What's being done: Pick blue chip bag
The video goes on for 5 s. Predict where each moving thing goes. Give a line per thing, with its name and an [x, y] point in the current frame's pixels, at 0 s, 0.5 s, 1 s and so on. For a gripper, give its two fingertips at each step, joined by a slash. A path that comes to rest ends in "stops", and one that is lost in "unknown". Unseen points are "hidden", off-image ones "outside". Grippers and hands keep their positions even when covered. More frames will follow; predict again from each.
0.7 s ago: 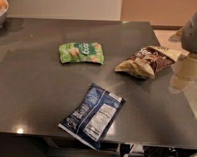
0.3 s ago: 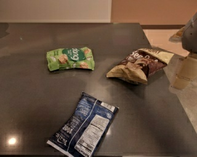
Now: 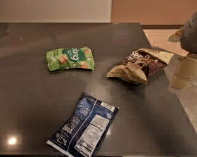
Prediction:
blue chip bag: [84, 128] [84, 128] [84, 128] [84, 128] [84, 128] [84, 128] [84, 128] [83, 127] [84, 123] [84, 117] [82, 106]
robot gripper: [168, 40]/[172, 91] [155, 40]/[165, 91] [136, 47]/[154, 97] [115, 58]/[141, 106] [100, 69]/[131, 117] [88, 81]/[124, 126] [79, 92]/[118, 134] [77, 97]/[109, 133] [80, 99]/[104, 124] [87, 98]/[100, 113] [87, 89]/[97, 100]

